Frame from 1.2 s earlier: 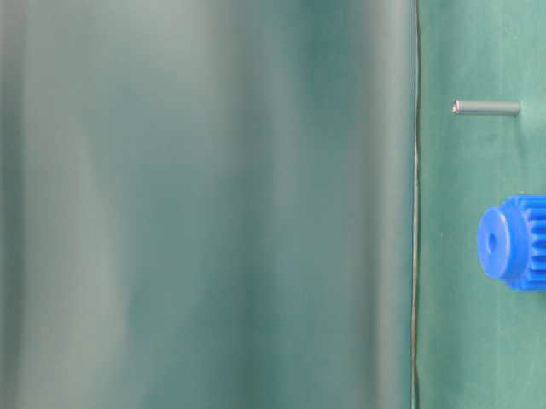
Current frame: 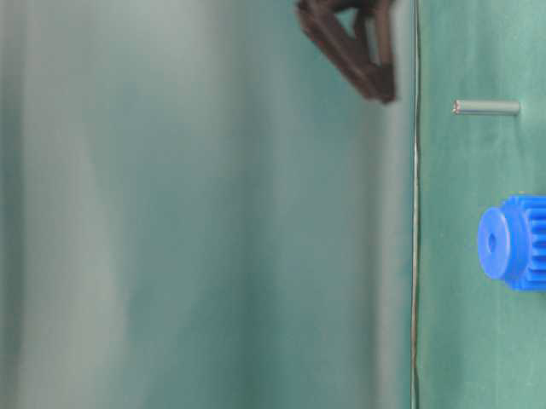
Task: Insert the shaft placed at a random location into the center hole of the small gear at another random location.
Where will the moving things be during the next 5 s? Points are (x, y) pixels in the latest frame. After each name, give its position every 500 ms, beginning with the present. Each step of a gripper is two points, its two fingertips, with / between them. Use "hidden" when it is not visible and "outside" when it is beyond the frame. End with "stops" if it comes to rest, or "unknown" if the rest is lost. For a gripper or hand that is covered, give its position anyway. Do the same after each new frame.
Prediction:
silver metal shaft: (486, 107) (486, 107) (486, 107) (471, 109) (441, 114) (431, 141) (438, 185) (445, 228) (448, 232) (462, 233) (453, 238)
black robot gripper: (388, 100)/(370, 95) (474, 124)/(448, 113) (466, 122)/(453, 116) (447, 121)/(439, 118) (415, 125)/(410, 122) (404, 153)/(399, 149) (408, 197)/(402, 193) (411, 242)/(406, 237) (414, 247)/(409, 242) (430, 252)/(424, 247) (419, 253)/(414, 248)

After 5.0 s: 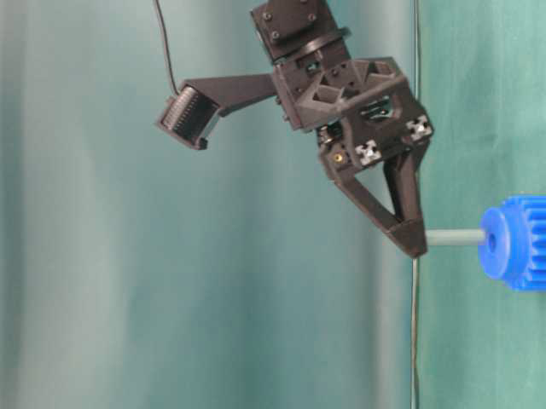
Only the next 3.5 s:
silver metal shaft: (453, 238) (459, 246) (450, 249) (440, 246) (471, 243) (500, 242) (506, 242) (511, 241)
black robot gripper: (419, 253)/(414, 248) (425, 262)/(420, 257) (416, 265)/(411, 259) (407, 261)/(402, 255) (439, 258)/(433, 253) (459, 259)/(451, 251) (444, 263)/(432, 250) (429, 268)/(412, 248)

